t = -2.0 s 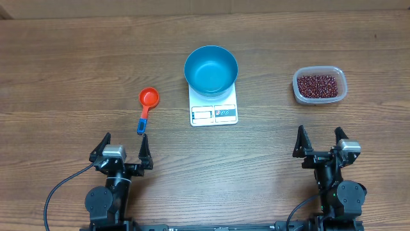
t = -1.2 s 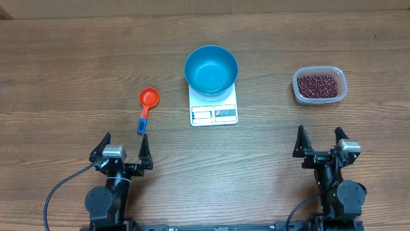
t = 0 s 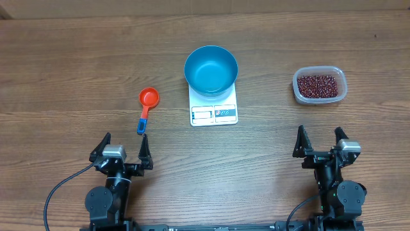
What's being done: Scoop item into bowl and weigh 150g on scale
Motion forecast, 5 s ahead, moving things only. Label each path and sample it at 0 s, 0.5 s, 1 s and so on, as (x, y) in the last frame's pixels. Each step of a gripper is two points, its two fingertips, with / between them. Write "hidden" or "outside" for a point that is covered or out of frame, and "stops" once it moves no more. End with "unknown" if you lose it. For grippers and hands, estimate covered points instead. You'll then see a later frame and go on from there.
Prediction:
robot's left gripper: (111, 134)/(145, 135) (110, 134)/(144, 135) (113, 135)/(146, 137) (112, 136)/(147, 139) (112, 128)/(146, 130) (112, 118)/(146, 121) (112, 114)/(145, 115) (112, 111)/(144, 111) (115, 116)/(146, 115) stops

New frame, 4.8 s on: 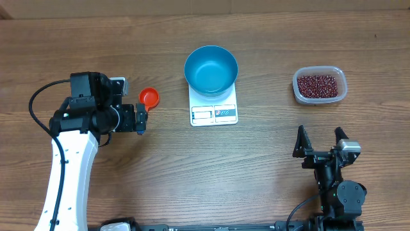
robot's left gripper: (115, 116)/(146, 115) (115, 115)/(146, 115) (115, 115)/(146, 115) (114, 115)/(145, 115) (116, 115)/(146, 114) (117, 112)/(147, 110) (114, 99)/(144, 97) (115, 100)/(143, 98) (117, 101)/(145, 99) (117, 99)/(145, 97) (117, 96)/(145, 95)

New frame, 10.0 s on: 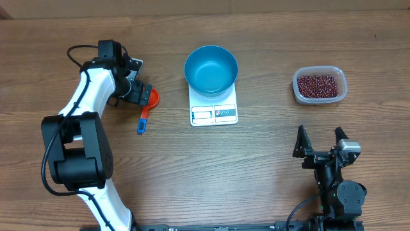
red measuring scoop with blue handle: (147, 108) (147, 108) (147, 108) (147, 108) (147, 108) (146, 108) (145, 108) (142, 109) (139, 110) (140, 104) (139, 90)
robot's left gripper: (122, 92)/(149, 98) (122, 93)/(149, 98) (123, 95)/(149, 100) (124, 97)/(150, 102) (127, 97)/(147, 101) (129, 97)/(144, 101) (132, 98)/(142, 100) (137, 99)/(137, 99) (137, 99)/(138, 99) (137, 97)/(137, 97) (131, 81)/(131, 81)

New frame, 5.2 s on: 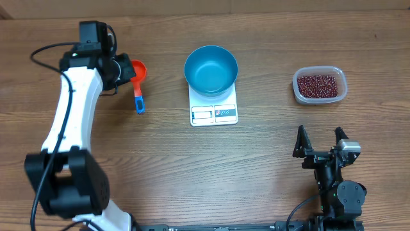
red measuring scoop with blue handle: (138, 82) (140, 99) (167, 111) (190, 121) (196, 121) (199, 119) (201, 117) stops
robot's left gripper: (126, 75)/(126, 75) (126, 100)/(126, 100) (152, 113)/(152, 113) (173, 123)/(173, 123) (178, 124)/(178, 124) (181, 117)/(181, 117) (182, 117)/(182, 117) (184, 119)/(184, 119) stops
robot's right gripper: (302, 127)/(336, 129) (302, 127)/(336, 129) (302, 127)/(336, 129) (302, 127)/(336, 129) (302, 127)/(336, 129) (302, 127)/(336, 129) (302, 127)/(336, 129) (289, 132)/(321, 126) (268, 149)/(292, 130) (273, 145)/(293, 131) (283, 140)/(304, 136)

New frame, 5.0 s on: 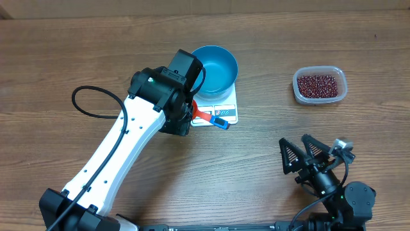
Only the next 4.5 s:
red measuring scoop with blue handle: (202, 115) (202, 116) (202, 116) (203, 116) (211, 116) (224, 118) (230, 118) (235, 117) (239, 114) (241, 111)
robot's left gripper: (183, 121)/(183, 120) (183, 121)/(183, 121) (183, 122)/(183, 121) (183, 122)/(183, 121) (193, 122)/(193, 122) (205, 122)/(205, 122) (212, 123)/(212, 123) (218, 121)/(218, 121) (221, 119)/(221, 119) (224, 115)/(224, 115)
robot's right gripper: (283, 140)/(304, 136) (284, 125)/(304, 129) (265, 115)/(278, 123) (259, 115)/(265, 125) (245, 117)/(251, 122) (241, 119)/(246, 123) (241, 119)/(246, 123) (241, 119)/(246, 123) (241, 119)/(246, 122) (243, 111)/(250, 116)

